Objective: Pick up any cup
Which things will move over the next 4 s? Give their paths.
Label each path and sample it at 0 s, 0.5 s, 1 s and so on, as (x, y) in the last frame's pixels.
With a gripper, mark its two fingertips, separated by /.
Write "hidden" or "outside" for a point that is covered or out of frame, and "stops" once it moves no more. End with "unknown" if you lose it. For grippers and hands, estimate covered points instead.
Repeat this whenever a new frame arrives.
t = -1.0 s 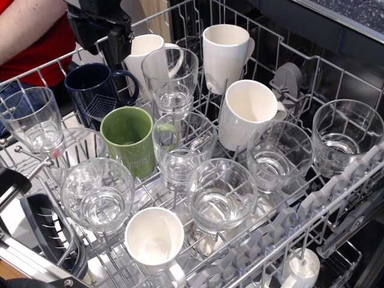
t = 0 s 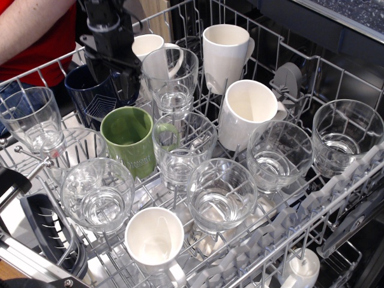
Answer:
green mug with white logo: (133, 142) (133, 142) (133, 142) (133, 142) (133, 141) (136, 139) (142, 128) (138, 110) (127, 89)
black robot gripper: (99, 83)/(127, 99) (96, 99)/(126, 114) (101, 112)/(130, 126) (102, 122)/(126, 133) (109, 126)/(120, 131) (112, 126)/(118, 130) (119, 114)/(125, 116) (116, 94)/(121, 96) (104, 71)/(110, 74)

